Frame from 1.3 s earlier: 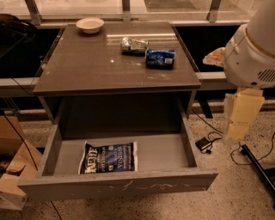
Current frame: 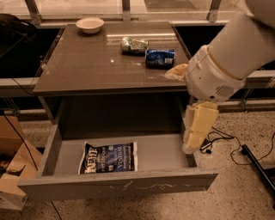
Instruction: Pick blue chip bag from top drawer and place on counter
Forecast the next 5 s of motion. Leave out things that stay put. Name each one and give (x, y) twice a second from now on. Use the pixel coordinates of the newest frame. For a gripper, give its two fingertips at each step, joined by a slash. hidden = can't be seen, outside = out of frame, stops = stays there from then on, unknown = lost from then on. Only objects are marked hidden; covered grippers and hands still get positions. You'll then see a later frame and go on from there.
robot gripper: (165, 75)/(188, 151) (153, 83)/(175, 151) (147, 87)/(169, 150) (139, 91)/(158, 151) (122, 98)/(137, 151) (113, 104)/(126, 154) (104, 111)/(114, 157) (102, 118)/(109, 162) (101, 125)/(106, 167) (103, 133)/(106, 170) (104, 140)/(102, 169)

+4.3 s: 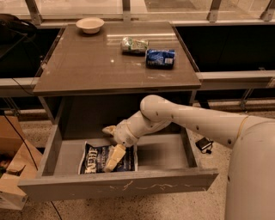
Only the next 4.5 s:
blue chip bag: (109, 159) (108, 158) (107, 157) (106, 147) (106, 121) (105, 95) (102, 75) (98, 57) (96, 54) (95, 56)
robot gripper: (103, 130)/(107, 171) (104, 138)/(103, 170) (104, 141)/(100, 163) (103, 132)/(98, 149) (101, 107)/(97, 123) (99, 81)/(95, 97) (96, 60)/(92, 76) (93, 41)/(88, 58) (92, 38)/(87, 54) (94, 41)/(88, 60)

